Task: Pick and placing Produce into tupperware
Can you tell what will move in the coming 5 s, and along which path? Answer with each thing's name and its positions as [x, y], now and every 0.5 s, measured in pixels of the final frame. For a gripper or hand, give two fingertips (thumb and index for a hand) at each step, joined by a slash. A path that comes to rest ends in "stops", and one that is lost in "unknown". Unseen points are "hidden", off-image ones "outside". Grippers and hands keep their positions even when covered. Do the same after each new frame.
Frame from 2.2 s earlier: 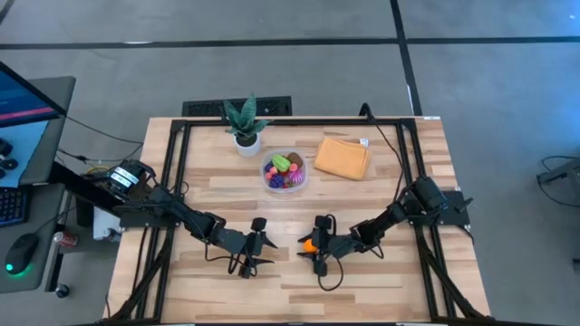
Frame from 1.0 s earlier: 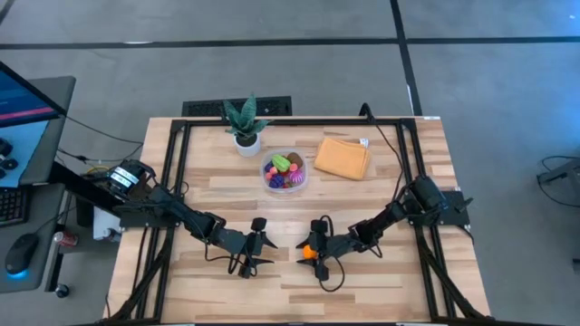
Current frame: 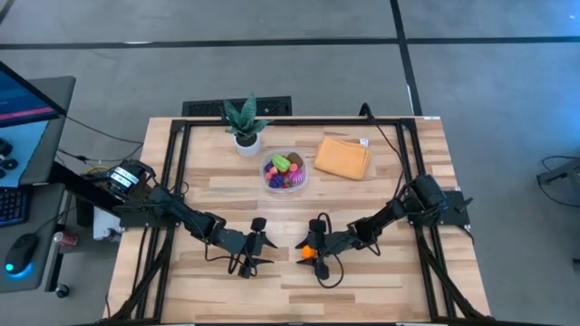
orange toy fruit: [309, 251] [309, 250] [310, 250] [310, 250] [310, 250] [313, 251] [318, 253] [320, 253] stops
robot's right gripper: [299, 266]/[298, 251] [300, 265]/[299, 251] [299, 264]/[298, 252] [299, 265]/[298, 252] [299, 265]/[298, 251] [299, 266]/[298, 252] [301, 264]/[299, 250] [306, 262]/[304, 248] [310, 266]/[309, 249] [319, 267]/[318, 249] [320, 264]/[320, 247]

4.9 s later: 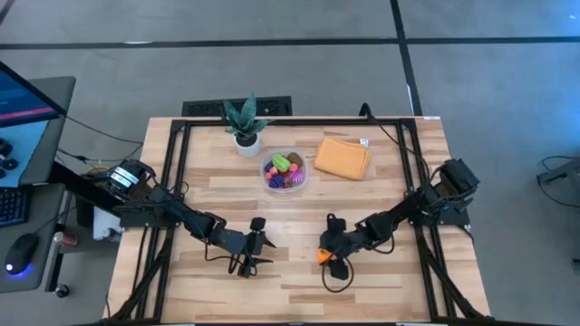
orange toy fruit: [324, 254] [324, 254] [323, 254] [319, 239] [315, 221] [311, 202] [302, 188] [293, 175] [285, 177] stops
robot's right gripper: [321, 264]/[321, 246] [321, 264]/[320, 248] [320, 264]/[320, 248] [318, 263]/[317, 247] [312, 248]/[310, 232] [304, 212]/[304, 195] [295, 184]/[298, 169] [287, 178]/[291, 164] [277, 183]/[281, 169] [282, 182]/[285, 168] [280, 183]/[286, 165]

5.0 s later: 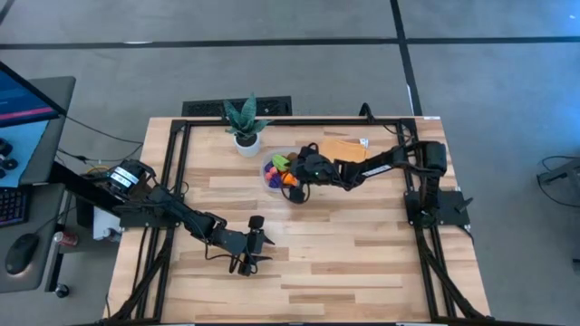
robot's left gripper: [275, 244]/[272, 257] [278, 235]/[277, 248] [271, 213]/[272, 227] [261, 194]/[263, 209] [269, 179]/[269, 194] [237, 172]/[239, 186] [219, 165]/[222, 178] [212, 159]/[217, 172] [217, 163]/[221, 175] [220, 166]/[223, 179] [225, 172]/[227, 185]
robot's right gripper: [280, 183]/[286, 165] [281, 178]/[286, 156] [304, 185]/[306, 160] [328, 184]/[331, 161] [341, 183]/[344, 158] [366, 186]/[367, 161] [370, 184]/[373, 161] [371, 184]/[373, 161] [367, 191]/[368, 168] [363, 195]/[364, 172] [362, 195]/[364, 171]

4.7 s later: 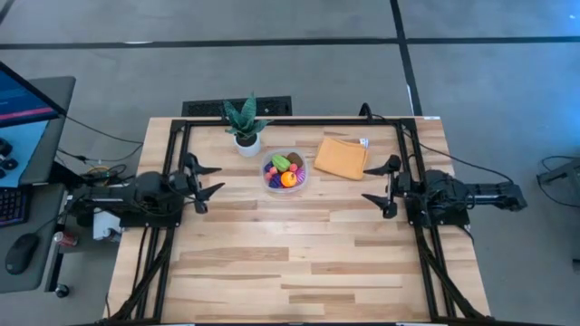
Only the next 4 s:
human hand: outside outside outside outside outside outside [1, 258]/[20, 239] [0, 260]/[12, 243] [0, 261]/[9, 244]

